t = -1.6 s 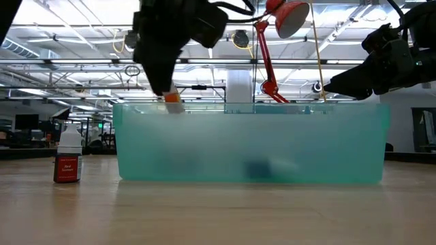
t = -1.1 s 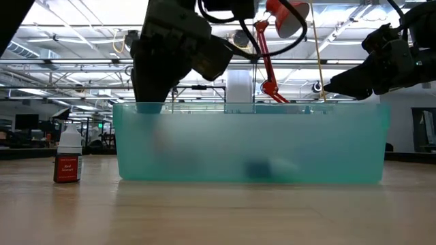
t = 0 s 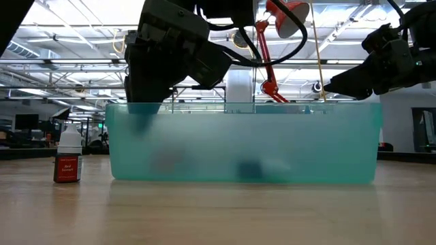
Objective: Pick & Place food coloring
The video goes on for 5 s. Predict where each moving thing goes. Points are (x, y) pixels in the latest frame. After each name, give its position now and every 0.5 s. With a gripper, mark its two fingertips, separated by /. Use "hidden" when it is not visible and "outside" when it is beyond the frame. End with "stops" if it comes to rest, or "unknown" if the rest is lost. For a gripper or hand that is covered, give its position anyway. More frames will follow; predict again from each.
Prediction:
small orange-label food coloring bottle: (167, 159) (172, 161) (176, 162) stops
small red-label food coloring bottle: (69, 154) (69, 154) (69, 154) (69, 154) (67, 154) (68, 154) (74, 131) (91, 45) hidden hidden hidden
robot's left gripper: (135, 134)/(139, 130) (173, 65)/(179, 56) (96, 54)/(97, 41) (83, 123)/(91, 117) (69, 149)/(77, 145) (70, 149)/(76, 144) (71, 144)/(72, 143) (141, 32)/(142, 27) (210, 100)/(211, 99) (209, 142)/(209, 142) (203, 126)/(206, 121)

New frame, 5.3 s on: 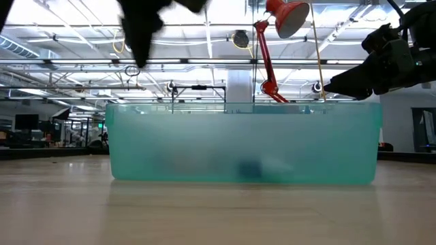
robot's left gripper: (143, 70)/(145, 63) (2, 41)/(8, 38) outside outside outside outside (114, 43)/(116, 38) (243, 20)/(245, 15) (241, 126)/(242, 124) (248, 145)/(250, 144) (248, 148)/(257, 142)

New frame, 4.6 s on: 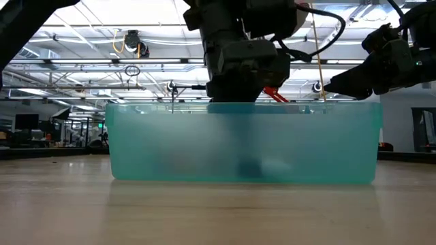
robot's left gripper: (248, 147)/(250, 145) (248, 144)/(258, 137) (234, 6)/outside (160, 64)/(156, 53) (131, 85)/(125, 75) (114, 91)/(112, 83) (109, 87)/(110, 79) stops
robot's right gripper: (329, 83)/(325, 89) (329, 83)/(325, 89) (329, 83)/(325, 89) (329, 83)/(325, 89) (329, 83)/(325, 89) (329, 83)/(325, 89) (329, 81)/(324, 88) (327, 72)/(323, 81) (322, 67)/(323, 81) (321, 56)/(330, 65) (322, 109)/(331, 111)

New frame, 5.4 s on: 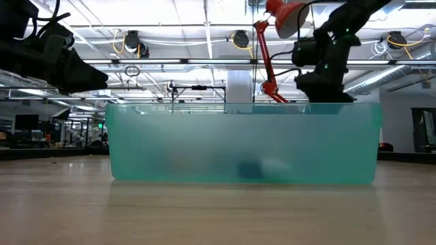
large green food coloring bottle: hidden hidden (385, 154) (387, 146) (369, 122) (350, 98) (315, 80) (281, 64) (253, 58) (255, 58) (258, 60)
robot's left gripper: (109, 86)/(111, 79) (109, 86)/(111, 79) (109, 86)/(111, 79) (109, 86)/(111, 79) (109, 86)/(111, 79) (109, 86)/(111, 79) (112, 68)/(114, 59) (118, 54)/(114, 39) (180, 32)/(174, 14) (244, 49)/(243, 36) (254, 48)/(255, 35)
robot's right gripper: (320, 124)/(329, 126) (327, 129)/(337, 132) (373, 137)/(385, 136) (395, 158)/(410, 157) (391, 159)/(397, 158) (350, 109)/(354, 110) (311, 73)/(312, 77) (281, 71)/(281, 76) (253, 67)/(253, 72) (256, 69)/(256, 74) (257, 69)/(257, 74)

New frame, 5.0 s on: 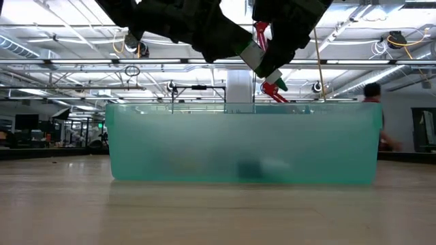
large green food coloring bottle: (258, 60) (254, 59) (225, 30) (206, 15) (199, 10) (198, 10) (200, 14) (201, 18) (202, 22) (253, 26) (296, 82)
robot's left gripper: (254, 48)/(255, 35) (252, 52)/(253, 45) (224, 28)/(225, 22) (194, 10)/(191, 3) (196, 11)/(193, 3) (196, 9)/(193, 3) (197, 13)/(194, 6) (198, 16)/(195, 10) (198, 18)/(195, 11) (195, 13)/outside (197, 40)/(197, 23)
robot's right gripper: (257, 69)/(257, 74) (255, 67)/(255, 73) (280, 68)/(281, 74) (240, 43)/(243, 47) (233, 14)/(233, 24) (234, 29)/(234, 38) (226, 16)/(225, 26) (215, 17)/(215, 26) (216, 24)/(216, 28) (261, 20)/(259, 22) (307, 62)/(299, 66)

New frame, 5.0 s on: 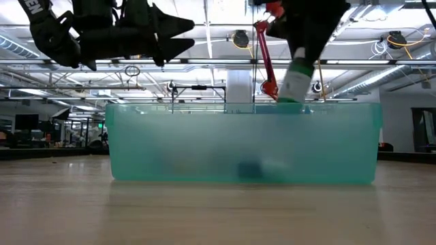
large green food coloring bottle: (296, 82) (326, 117) (317, 126) (313, 127) stops
robot's left gripper: (197, 40)/(197, 23) (196, 55)/(200, 39) (197, 58)/(200, 42) (197, 62)/(200, 46) (197, 67)/(200, 51) (139, 79)/(133, 61) (114, 89)/(115, 73) (110, 82)/(114, 69) stops
robot's right gripper: (307, 62)/(299, 66) (342, 96)/(330, 100) (333, 95)/(315, 102) (339, 70)/(322, 78) (300, 65)/(299, 68) (302, 80)/(303, 84) (305, 91)/(306, 94) (303, 94)/(304, 97) (309, 112)/(308, 115) (305, 122)/(305, 125) (301, 123)/(301, 125)

